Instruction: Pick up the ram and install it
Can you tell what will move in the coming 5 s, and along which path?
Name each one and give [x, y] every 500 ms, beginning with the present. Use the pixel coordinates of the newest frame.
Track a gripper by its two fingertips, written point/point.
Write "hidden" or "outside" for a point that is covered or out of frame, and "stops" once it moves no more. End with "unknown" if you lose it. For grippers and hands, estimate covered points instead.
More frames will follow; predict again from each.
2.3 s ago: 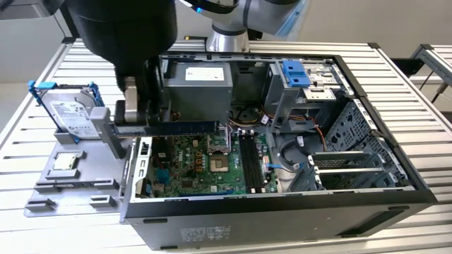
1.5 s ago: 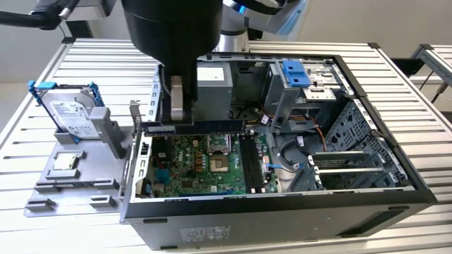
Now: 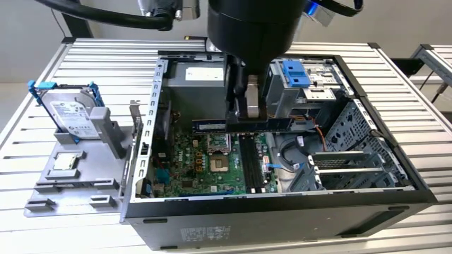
blue RAM stick: [243, 126] [265, 125] [281, 124] [287, 124] [289, 123] [287, 118] [284, 111] [281, 103] [278, 95] [275, 88] [273, 83]
black two-finger gripper: [244, 126]/[243, 122] [268, 125]/[266, 121] [285, 124]/[283, 120] [291, 123]/[290, 120] [293, 122]/[292, 118] [290, 117]/[289, 113] [286, 111]/[284, 107] [281, 102]/[280, 99] [278, 95]/[276, 91] [274, 87]/[273, 84] [272, 81]/[270, 78]

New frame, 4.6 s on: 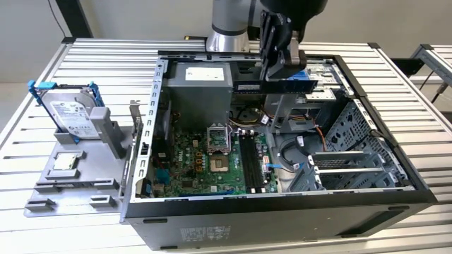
blue RAM stick: [275, 87] [273, 81] [272, 78] stops
black two-finger gripper: [273, 86]/[272, 83] [271, 80]/[270, 77] [270, 77]/[268, 74] stops

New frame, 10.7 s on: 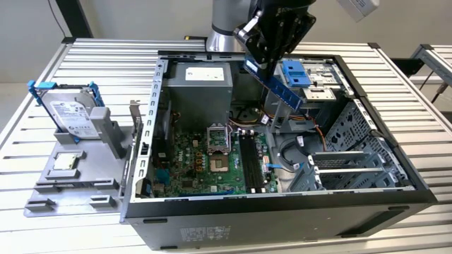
blue RAM stick: [273, 83] [273, 84] [273, 85] [272, 86] [272, 86] [271, 87] [270, 87] [273, 90] [274, 93] [275, 96] [276, 99]
black two-finger gripper: [264, 78]/[268, 77] [264, 79]/[268, 77] [264, 79]/[268, 78] [264, 79]/[268, 79] [264, 80]/[269, 79] [265, 80]/[269, 79] [265, 80]/[269, 80] [267, 83]/[271, 83] [268, 87]/[272, 86] [269, 90]/[273, 90] [270, 94]/[274, 93]

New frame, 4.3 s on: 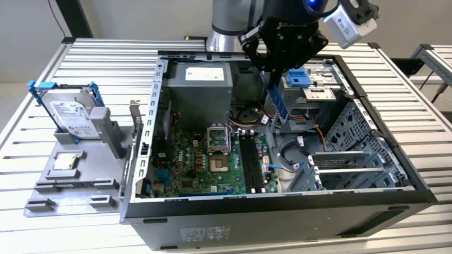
blue RAM stick: [275, 95] [276, 98] [276, 101] [276, 104] [276, 106] [275, 109] [274, 111] [273, 114] [272, 116] [271, 119] [271, 122]
black two-finger gripper: [268, 89]/[273, 88] [269, 92]/[273, 92] [270, 95]/[274, 95] [269, 98]/[274, 97] [269, 100]/[273, 99] [268, 102]/[273, 102] [267, 105]/[272, 104] [267, 107]/[271, 107] [266, 110]/[270, 109] [266, 113]/[270, 112] [265, 116]/[269, 116]

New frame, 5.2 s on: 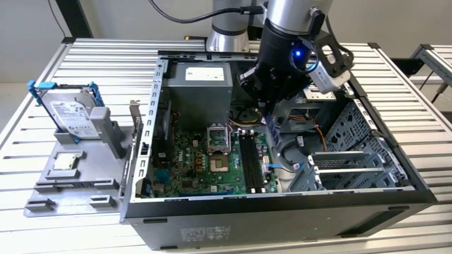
blue RAM stick: [270, 123] [270, 127] [269, 130] [268, 133] [267, 135] [265, 138] [264, 141] [263, 144] [262, 146] [262, 148] [262, 152]
black two-finger gripper: [265, 118]/[269, 117] [264, 121]/[268, 120] [263, 124]/[267, 123] [262, 126]/[267, 126] [262, 129]/[266, 128] [261, 132]/[265, 131] [259, 135]/[264, 134] [258, 138]/[263, 137] [258, 139]/[262, 139] [258, 142]/[262, 141] [258, 146]/[262, 145]

